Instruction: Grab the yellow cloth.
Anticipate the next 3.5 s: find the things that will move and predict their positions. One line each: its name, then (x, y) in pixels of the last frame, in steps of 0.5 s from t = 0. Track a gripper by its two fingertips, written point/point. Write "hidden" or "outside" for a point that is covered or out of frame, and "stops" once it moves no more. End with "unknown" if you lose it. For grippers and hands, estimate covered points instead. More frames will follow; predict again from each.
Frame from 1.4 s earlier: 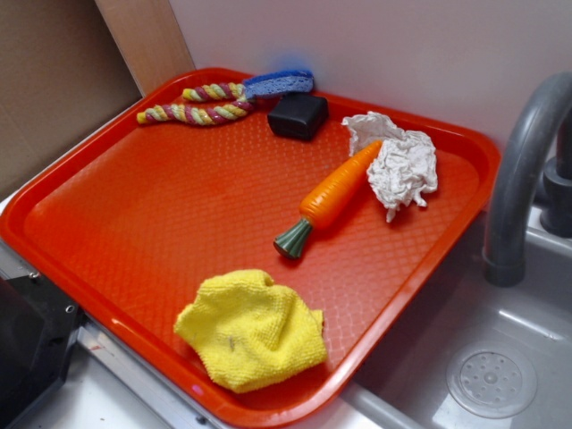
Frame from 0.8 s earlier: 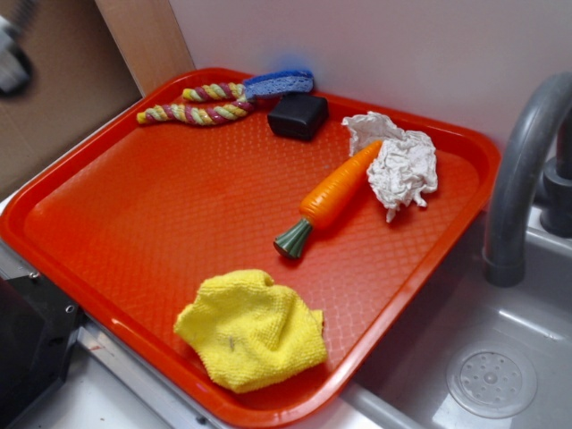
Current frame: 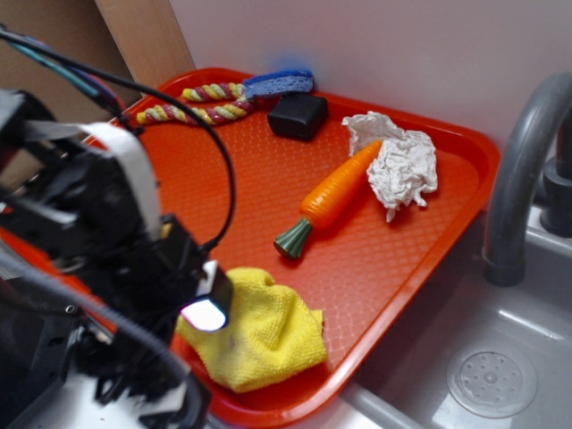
yellow cloth: (253, 331) (253, 329) (253, 328) (258, 330) (281, 343) (231, 279) (95, 152) (75, 87)
robot's right gripper: (218, 330)/(194, 420) (202, 257)/(179, 337) (196, 236)/(175, 311) (244, 282)/(230, 357) (285, 332)/(277, 386) (250, 301)/(247, 326) (55, 161)/(62, 173) (71, 93)/(84, 100)

